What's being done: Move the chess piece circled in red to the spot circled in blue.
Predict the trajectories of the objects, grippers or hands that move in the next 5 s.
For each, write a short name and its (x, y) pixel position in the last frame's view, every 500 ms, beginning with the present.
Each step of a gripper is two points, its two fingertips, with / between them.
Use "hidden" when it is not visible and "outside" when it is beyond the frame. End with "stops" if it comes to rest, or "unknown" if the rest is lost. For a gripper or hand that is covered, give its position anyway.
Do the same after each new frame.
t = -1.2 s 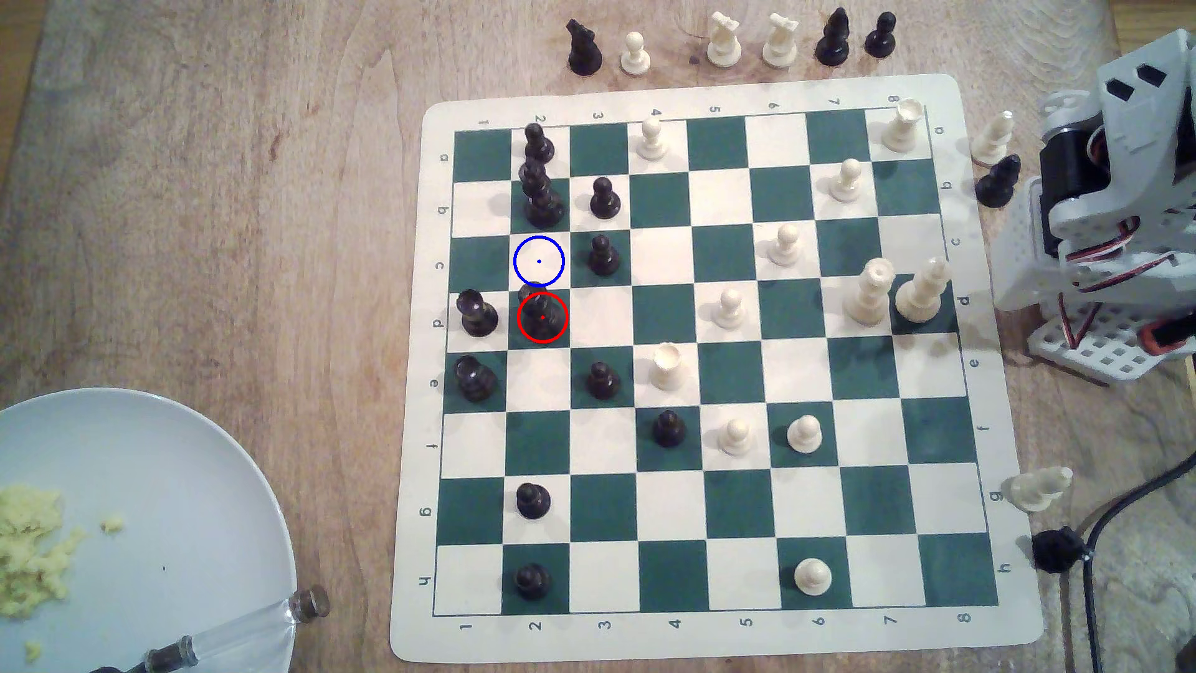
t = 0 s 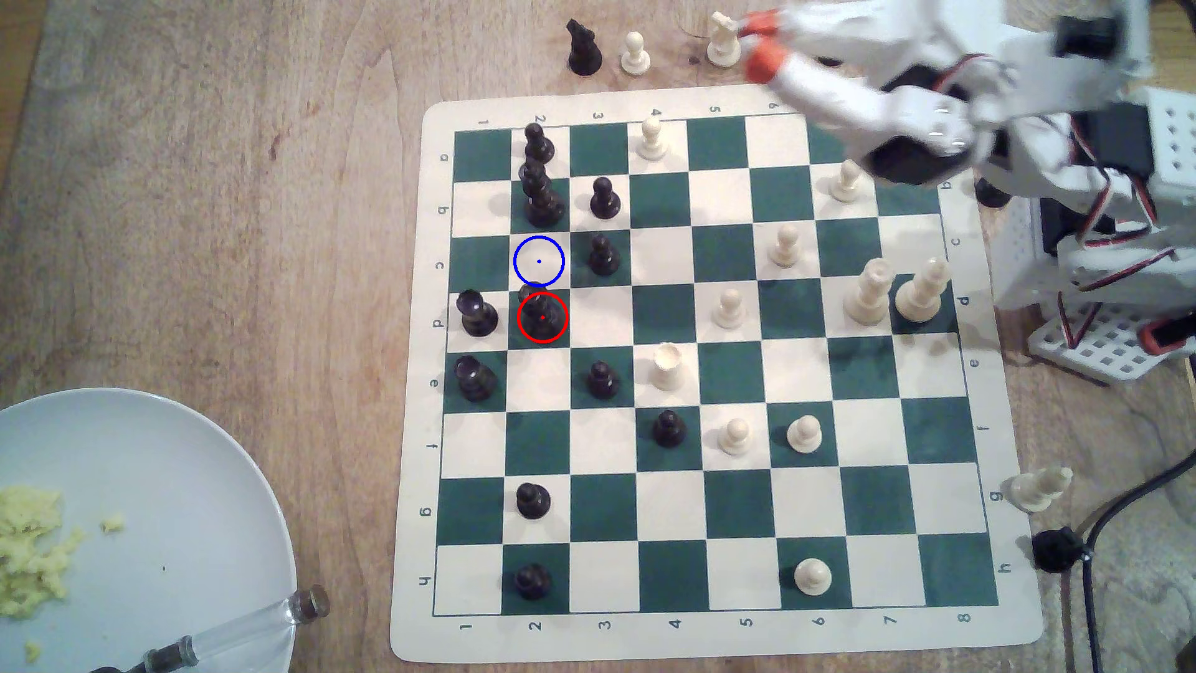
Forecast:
gripper: (707, 89)/(707, 89) (599, 226)/(597, 208) (570, 302)/(568, 290) (545, 312)/(543, 282) (539, 300)/(540, 263) (535, 310)/(536, 274) (527, 310)/(528, 275) (534, 320)/(535, 285) (534, 326)/(534, 295) (517, 322)/(517, 305) (526, 323)/(527, 287)

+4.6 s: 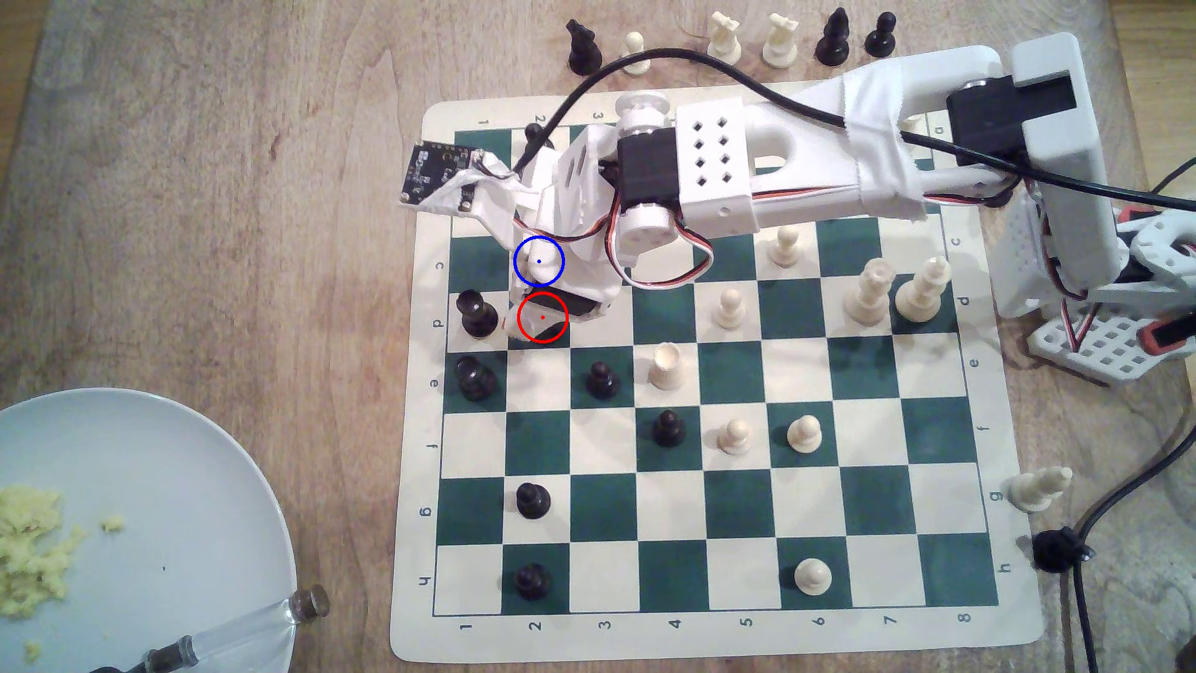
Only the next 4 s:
black chess piece: (540, 310) (540, 310) (540, 310) (540, 310) (525, 309) (525, 277) (535, 255) stops
gripper: (516, 321)/(517, 294) (530, 323)/(531, 289) (538, 326)/(538, 305) (538, 330)/(538, 315) (535, 329)/(535, 315) (538, 294)/(538, 279) (526, 252)/(526, 237) (535, 256)/(535, 242) (533, 263)/(534, 246)

